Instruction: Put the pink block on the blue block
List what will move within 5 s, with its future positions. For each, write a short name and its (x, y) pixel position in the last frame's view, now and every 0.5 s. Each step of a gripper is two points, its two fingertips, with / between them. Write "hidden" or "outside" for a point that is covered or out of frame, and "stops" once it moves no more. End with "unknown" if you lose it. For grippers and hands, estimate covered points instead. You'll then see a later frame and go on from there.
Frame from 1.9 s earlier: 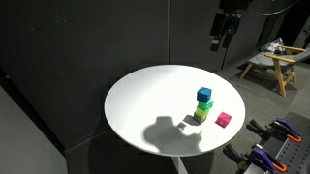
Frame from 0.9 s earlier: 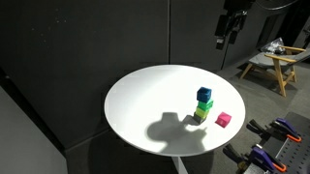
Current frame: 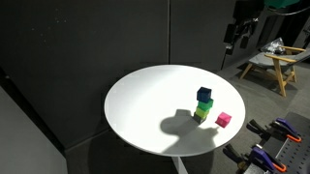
gripper: (244, 49)/(230, 55) (247, 58)/(234, 64) (248, 66)/(237, 72) (250, 73)/(241, 80) (251, 75)/(243, 82) (251, 76)/(242, 83) (245, 78)/(236, 86) (243, 84)/(234, 91) (241, 89)/(233, 96) (240, 94)/(232, 102) (238, 99)/(231, 107)

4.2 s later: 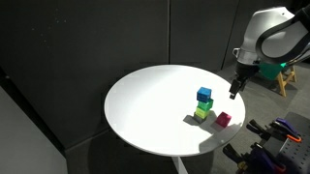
gripper: (241, 91)/(233, 99) (239, 96)/(231, 104) (238, 101)/(231, 109) (239, 104)/(231, 112) (239, 107)/(231, 115) (238, 108)/(230, 116) (236, 109)/(228, 117) (235, 108)/(226, 116) (234, 110)/(225, 118) (232, 111)/(223, 119) (231, 111)/(223, 119)

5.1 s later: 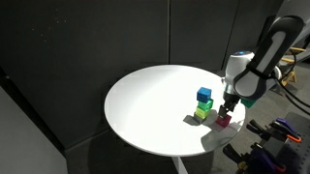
pink block: (223, 120) (223, 120) (223, 120) (223, 120) (224, 120) (224, 119) (226, 114) (228, 108) (229, 102) (228, 95) (228, 91)
gripper: (231, 111)/(223, 119) (231, 112)/(223, 120) (231, 112)/(222, 120) (229, 112)/(220, 120) (227, 116)/(221, 121) (227, 115)/(222, 120) (228, 110)/(223, 115) (230, 105)/(226, 110) (232, 99)/(228, 104) (230, 91)/(226, 96) (229, 88)/(225, 92)

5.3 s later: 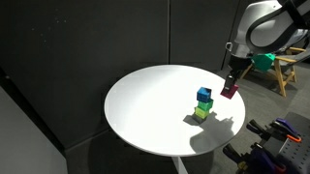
pink block: (229, 91) (231, 92) (232, 93) (232, 93) (231, 91) (231, 86) (232, 81) (228, 79) (222, 79) (217, 79) (214, 81)
gripper: (231, 88)/(227, 93) (233, 89)/(229, 94) (233, 90)/(229, 94) (233, 90)/(229, 94) (233, 89)/(229, 93) (233, 84)/(229, 88) (234, 79)/(230, 83) (229, 76)/(226, 80) (223, 75)/(220, 80) (218, 77)/(215, 81) (214, 78)/(211, 83)

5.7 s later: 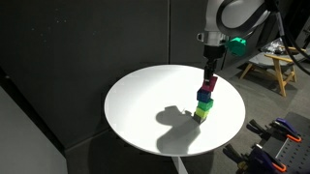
gripper: (211, 80)/(208, 85) (210, 82)/(207, 87) (210, 81)/(207, 87) (211, 77)/(206, 85) (212, 72)/(205, 79) (219, 68)/(209, 75) (225, 66)/(214, 73) (231, 63)/(220, 70) (236, 60)/(225, 66) stops

